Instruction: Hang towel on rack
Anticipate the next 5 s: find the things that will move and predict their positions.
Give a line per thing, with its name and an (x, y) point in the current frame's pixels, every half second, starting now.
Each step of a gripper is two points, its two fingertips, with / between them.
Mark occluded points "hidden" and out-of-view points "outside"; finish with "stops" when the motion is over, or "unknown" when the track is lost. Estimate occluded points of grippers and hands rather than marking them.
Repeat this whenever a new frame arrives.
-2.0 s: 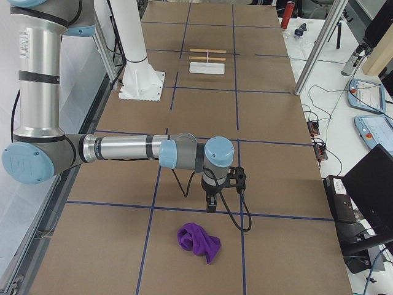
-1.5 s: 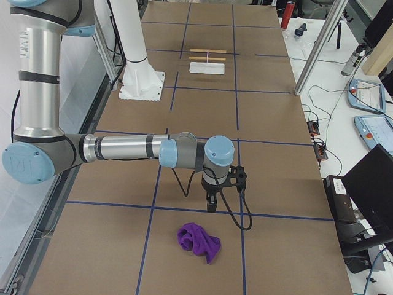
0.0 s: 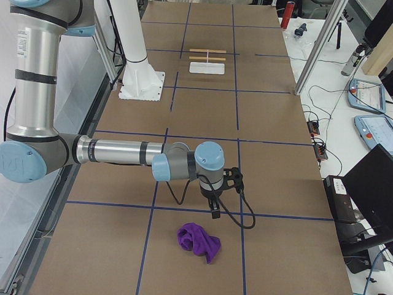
purple towel: (198, 241) (198, 241) (198, 241) (198, 241) (198, 241) (200, 237) (203, 225) (206, 214) (217, 177) (222, 132) (220, 90)
black gripper: (216, 218)/(215, 213) (207, 235)/(205, 229) (202, 235)/(201, 230) (199, 235)/(196, 230) (196, 237)/(194, 233) (196, 233)/(194, 230) (202, 219)/(200, 216) (207, 205)/(206, 202) (219, 164)/(218, 161) (224, 117)/(222, 114) (220, 74)/(219, 72)

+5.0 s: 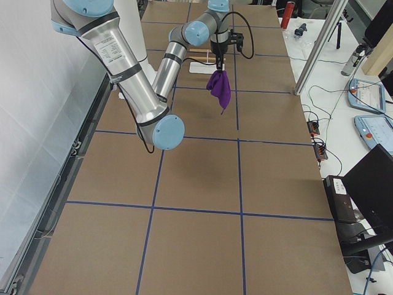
purple towel: (220, 88) (214, 68) (210, 54) (208, 44) (206, 46) (205, 52) (204, 56) stops
black gripper: (220, 72)/(219, 70) (213, 52)/(212, 50) (209, 38)/(209, 36) (207, 28)/(207, 27) (205, 29)/(204, 27) (203, 33)/(201, 30) (205, 44)/(203, 40) (219, 72)/(218, 68) (233, 99)/(234, 95) (239, 130)/(240, 125) (238, 163)/(239, 158)

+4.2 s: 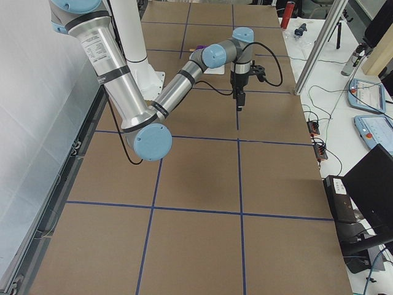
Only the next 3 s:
black gripper: (239, 111)/(240, 106) (238, 144)/(240, 139) (238, 177)/(239, 173) (237, 210)/(239, 205) stops

